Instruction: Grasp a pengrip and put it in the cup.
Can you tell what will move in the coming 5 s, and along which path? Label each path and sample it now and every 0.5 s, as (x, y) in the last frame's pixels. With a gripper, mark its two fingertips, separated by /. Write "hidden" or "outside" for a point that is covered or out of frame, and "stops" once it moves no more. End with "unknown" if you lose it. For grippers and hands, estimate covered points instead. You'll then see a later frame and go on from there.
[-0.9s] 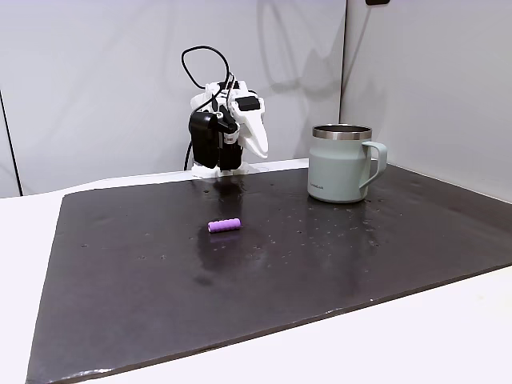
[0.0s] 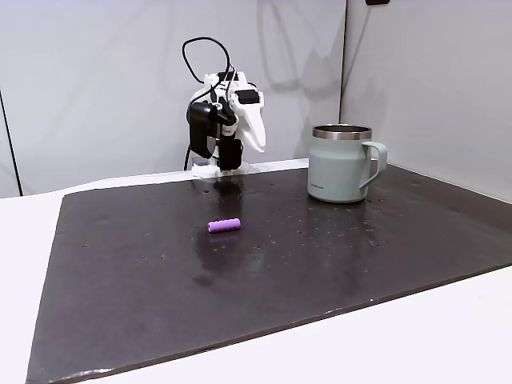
purple pen grip: (224, 226) (224, 226) (224, 226) (224, 226) (224, 226) (224, 225) (223, 220) (212, 200) (208, 100) (250, 98) (291, 96)
white robot gripper: (262, 151)/(260, 151) (247, 130)/(243, 135) (234, 117)/(226, 127) (232, 159)/(219, 163) (232, 204)/(219, 198) (231, 227)/(221, 217) (225, 226)/(222, 220) (214, 206)/(212, 201) (209, 102)/(208, 102) (252, 99)/(249, 100) (295, 97)/(289, 98)

